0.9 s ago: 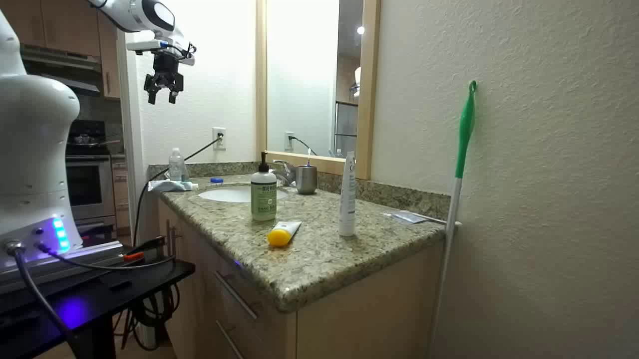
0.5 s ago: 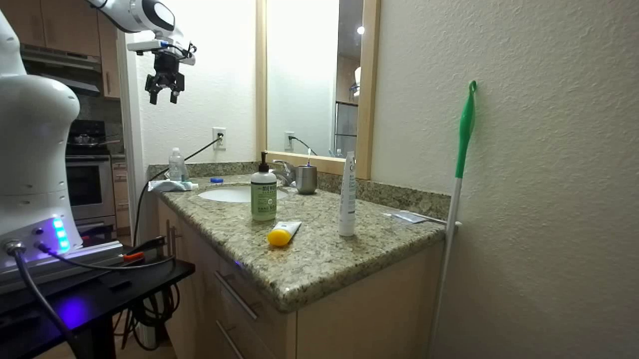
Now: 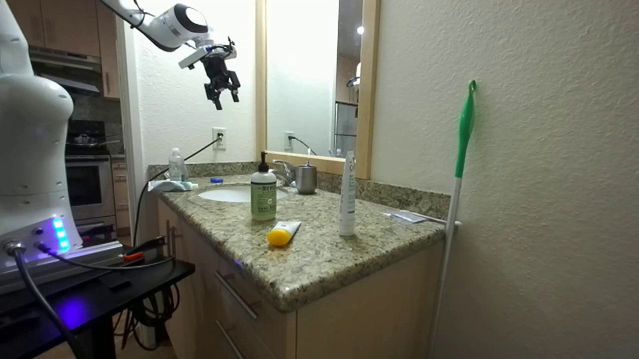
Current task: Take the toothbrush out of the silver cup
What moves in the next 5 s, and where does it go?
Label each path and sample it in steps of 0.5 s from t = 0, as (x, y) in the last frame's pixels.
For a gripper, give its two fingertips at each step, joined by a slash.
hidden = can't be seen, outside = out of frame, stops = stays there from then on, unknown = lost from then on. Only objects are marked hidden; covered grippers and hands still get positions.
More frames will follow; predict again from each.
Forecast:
gripper: (236, 102)/(220, 110) (240, 113)/(226, 115) (279, 123)/(267, 125) (295, 137)/(284, 138) (301, 142)/(290, 141) (303, 144)/(292, 144) (311, 154)/(301, 154) (314, 156)/(303, 156) (313, 158)/(304, 158) (312, 160)/(309, 159) (314, 159)/(313, 159)

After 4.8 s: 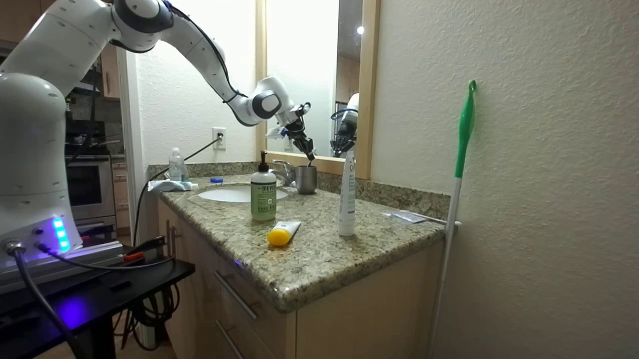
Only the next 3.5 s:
blue and white toothbrush: (308, 170) (313, 161) (309, 140) (303, 118) (296, 116) (298, 153) (301, 172) (303, 185)
gripper: (312, 160)/(311, 160) (318, 152)/(317, 152) (317, 124)/(316, 124) (312, 89)/(312, 88) (307, 109)/(307, 108) (309, 158)/(310, 158) (312, 167)/(312, 167) (311, 183)/(312, 183)

